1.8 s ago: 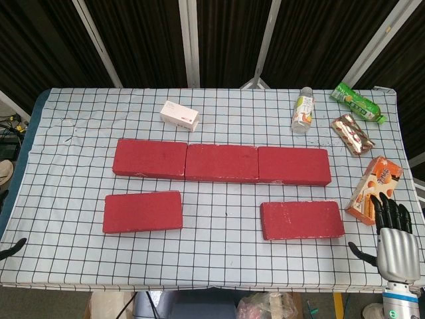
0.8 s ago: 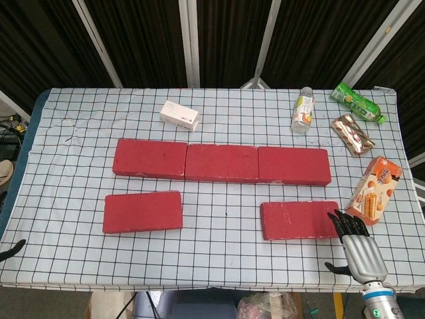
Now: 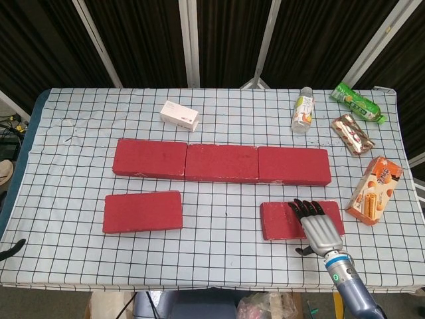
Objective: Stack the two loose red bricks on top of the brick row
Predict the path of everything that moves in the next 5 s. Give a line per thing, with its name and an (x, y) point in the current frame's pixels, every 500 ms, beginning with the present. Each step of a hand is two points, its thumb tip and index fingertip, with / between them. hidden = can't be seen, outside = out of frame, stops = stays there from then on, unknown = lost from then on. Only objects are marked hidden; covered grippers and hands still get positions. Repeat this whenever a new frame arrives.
scuffed red brick: (302, 220) (302, 220) (303, 220) (305, 213) (303, 193) (288, 161) (270, 155) (265, 158) stops
right robot hand: (297, 250)/(289, 203) (292, 242)/(283, 198) (294, 240)/(285, 196) (296, 233)/(289, 187) (293, 214)/(286, 167) (276, 180)/(270, 133) (258, 171)/(253, 127) (254, 173)/(248, 130) stops

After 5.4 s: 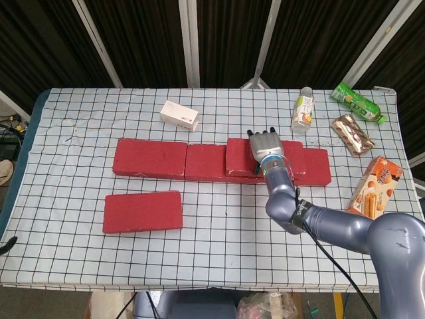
left robot hand: (16, 238)/(0, 189) (16, 238)/(0, 189) (15, 238)/(0, 189) (15, 238)/(0, 189) (15, 237)/(0, 189) (23, 235)/(9, 187) (50, 235)/(44, 187) (77, 238)/(88, 189) (98, 237)/(113, 190) (121, 231)/(134, 186) (130, 231)/(143, 187)
right robot hand: (256, 174)/(249, 131) (254, 173)/(248, 131) (254, 175)/(248, 132) (255, 175)/(249, 133) (258, 174)/(252, 132) (280, 178)/(278, 132) (341, 203)/(352, 152) (364, 247)/(385, 198) (364, 251)/(384, 201) (367, 251)/(388, 202) (370, 251)/(393, 201)

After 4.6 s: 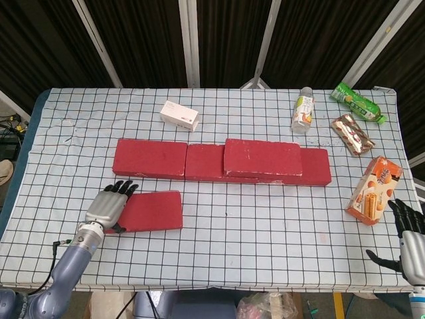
red brick: (143, 212) (143, 212) (143, 212) (143, 212) (143, 209) (148, 201) (163, 182) (174, 161) (174, 155) (177, 155) (183, 156)
left robot hand: (125, 230)/(137, 185) (131, 231)/(144, 187) (131, 231)/(145, 189) (135, 233)/(149, 191) (135, 229)/(149, 187) (139, 221)/(153, 179) (153, 203)/(169, 161) (164, 182)/(182, 141) (167, 174)/(181, 134) (170, 172)/(184, 134) (175, 173)/(190, 136)
right robot hand: (367, 251)/(389, 202) (371, 251)/(393, 201) (372, 252)/(394, 202) (373, 251)/(396, 202) (373, 251)/(397, 203) (374, 251)/(398, 203) (375, 250)/(400, 203) (380, 238)/(409, 192) (379, 233)/(408, 187) (375, 235)/(402, 189) (374, 237)/(399, 190)

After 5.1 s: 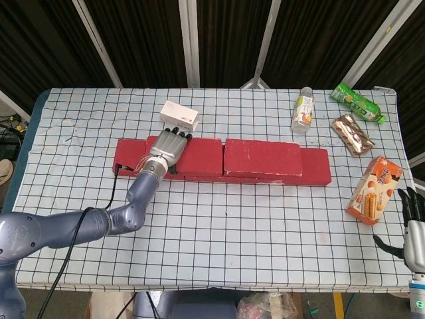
left robot hand: (176, 173)/(191, 136) (176, 171)/(191, 133) (176, 171)/(191, 134) (178, 172)/(193, 135) (178, 172)/(193, 135) (179, 171)/(193, 134) (177, 170)/(192, 132) (177, 171)/(192, 132) (143, 163)/(155, 120) (112, 169)/(121, 136) (123, 174)/(132, 141)

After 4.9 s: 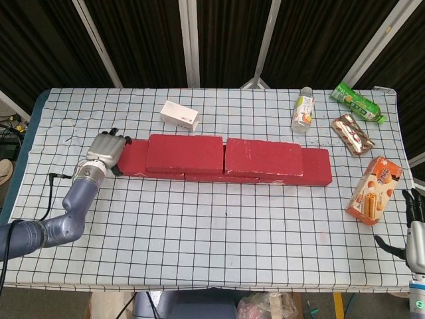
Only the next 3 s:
left robot hand: (122, 174)/(130, 141) (128, 176)/(138, 143) (133, 177)/(143, 144) (137, 177)/(147, 144) (139, 177)/(149, 144) (138, 178)/(148, 146) (120, 180)/(128, 140)

